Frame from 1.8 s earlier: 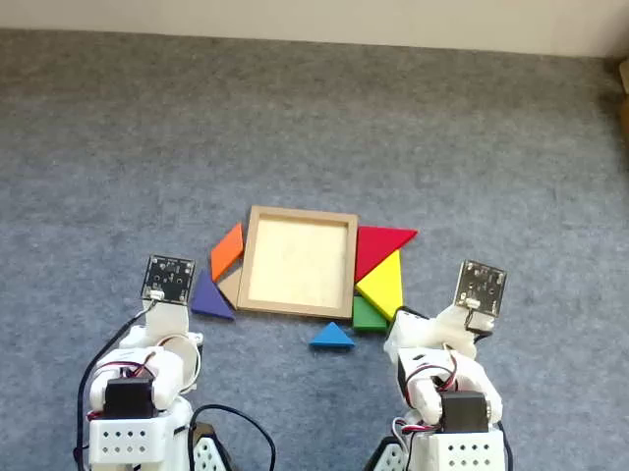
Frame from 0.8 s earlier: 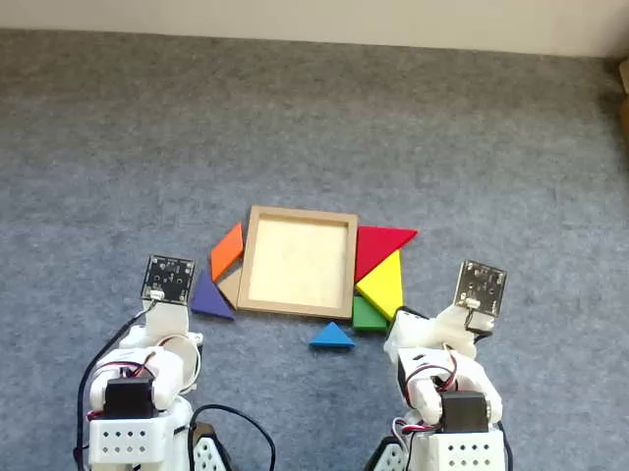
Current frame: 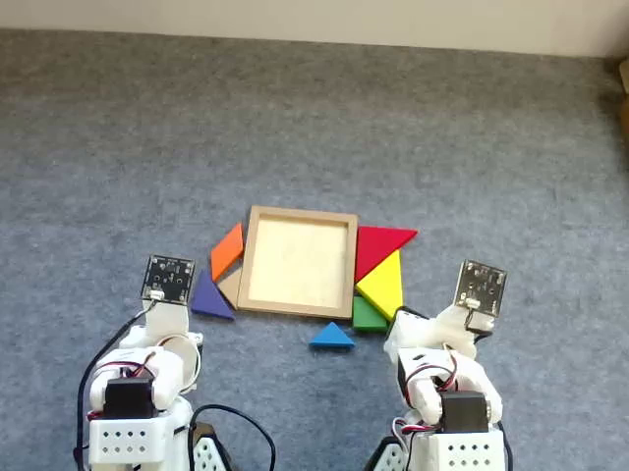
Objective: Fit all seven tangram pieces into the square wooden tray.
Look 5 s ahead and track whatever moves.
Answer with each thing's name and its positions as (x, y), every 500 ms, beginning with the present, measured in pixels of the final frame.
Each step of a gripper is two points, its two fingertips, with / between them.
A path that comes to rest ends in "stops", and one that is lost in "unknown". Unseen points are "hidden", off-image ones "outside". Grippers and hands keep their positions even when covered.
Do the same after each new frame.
large red triangle: (376, 246) (376, 246) (376, 246) (376, 246) (376, 246) (376, 246) (377, 247) (377, 248) (379, 249) (388, 256) (394, 259)
large yellow triangle: (386, 287) (386, 287) (386, 287) (386, 287) (386, 287) (386, 287) (387, 288) (388, 288) (389, 289) (394, 295) (398, 300)
right gripper: (427, 361)/(435, 364) (430, 361)/(439, 364) (444, 354)/(453, 358) (462, 332)/(471, 336) (431, 295)/(441, 299) (400, 258)/(411, 263) (380, 234)/(393, 241) (375, 230)/(394, 241) (374, 229)/(397, 242) (384, 232)/(408, 247) (387, 234)/(414, 253)

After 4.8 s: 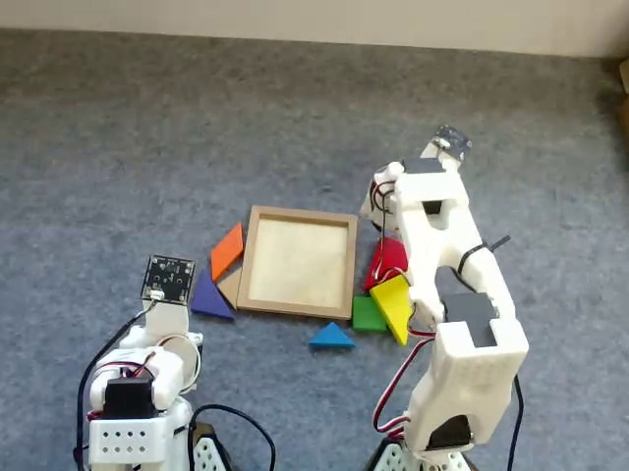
large red triangle: (394, 259) (394, 260) (393, 260) (401, 258) (404, 253) (396, 238) (390, 235) stops
right gripper: (388, 232)/(415, 249) (385, 237)/(412, 259) (384, 238)/(412, 260) (393, 236)/(419, 258) (396, 234)/(421, 254) (390, 219)/(419, 243) (380, 215)/(419, 242) (369, 215)/(421, 244) (366, 224)/(421, 250) (361, 229)/(419, 248) (361, 234)/(411, 246)

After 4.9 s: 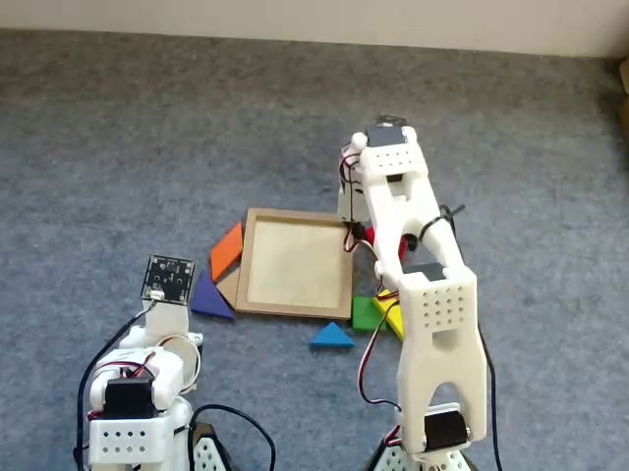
large red triangle: (386, 237) (384, 236) (383, 229) (382, 222) (381, 222) (382, 222) (385, 222) (386, 222) (386, 227) (386, 232) (385, 232)
right gripper: (361, 234)/(413, 247) (360, 234)/(405, 239) (360, 222)/(401, 228) (360, 212)/(400, 221) (359, 212)/(402, 227) (359, 202)/(405, 223) (363, 207)/(413, 233) (365, 203)/(415, 236) (369, 207)/(411, 237) (371, 211)/(409, 238) (366, 215)/(418, 243)

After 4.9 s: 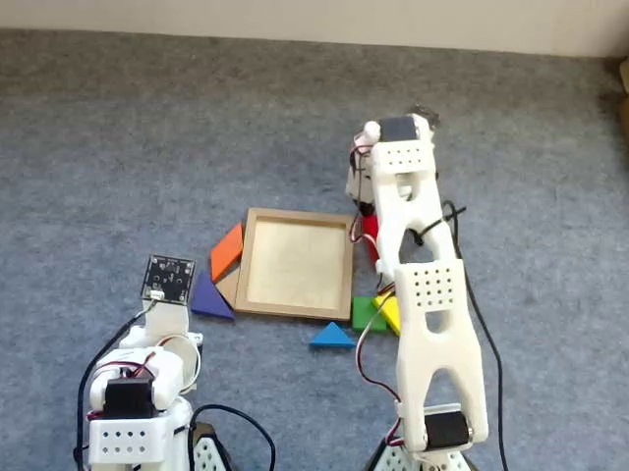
large red triangle: (385, 232) (383, 233) (383, 233) (383, 232) (382, 231) (377, 233) (374, 235) (375, 237) (377, 242) (379, 246) (379, 247)
right gripper: (368, 214)/(420, 243) (359, 217)/(413, 243) (359, 218)/(413, 244) (359, 218)/(408, 243) (359, 218)/(402, 240) (358, 215)/(396, 234) (357, 210)/(394, 226) (353, 220)/(401, 234) (350, 237)/(401, 237) (348, 248)/(395, 233) (349, 251)/(394, 233)

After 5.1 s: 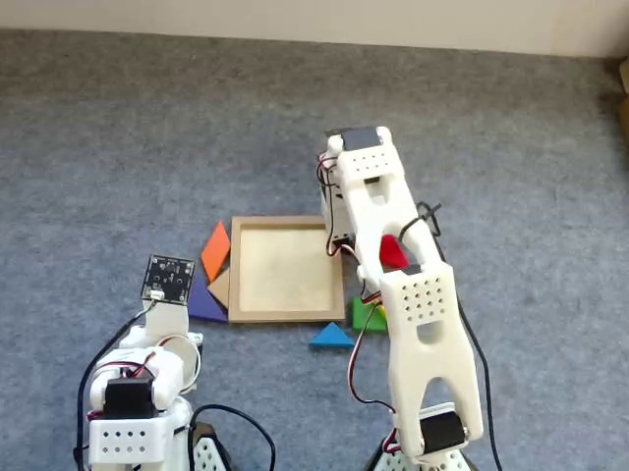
right gripper: (349, 251)/(394, 233) (347, 265)/(396, 240) (356, 259)/(402, 243) (362, 254)/(406, 243) (358, 251)/(402, 235) (357, 247)/(403, 235) (355, 244)/(403, 235) (355, 240)/(404, 235) (355, 238)/(406, 236) stops

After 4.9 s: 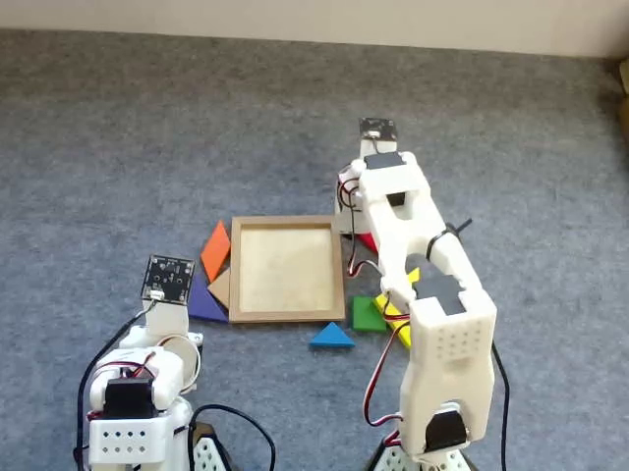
right gripper: (356, 235)/(407, 238) (355, 234)/(407, 238) (355, 234)/(407, 239) (357, 234)/(409, 240) (358, 224)/(409, 230) (356, 221)/(407, 224) (354, 235)/(405, 236) (357, 235)/(407, 237) (357, 234)/(407, 237) (355, 233)/(405, 234) (351, 239)/(400, 238)

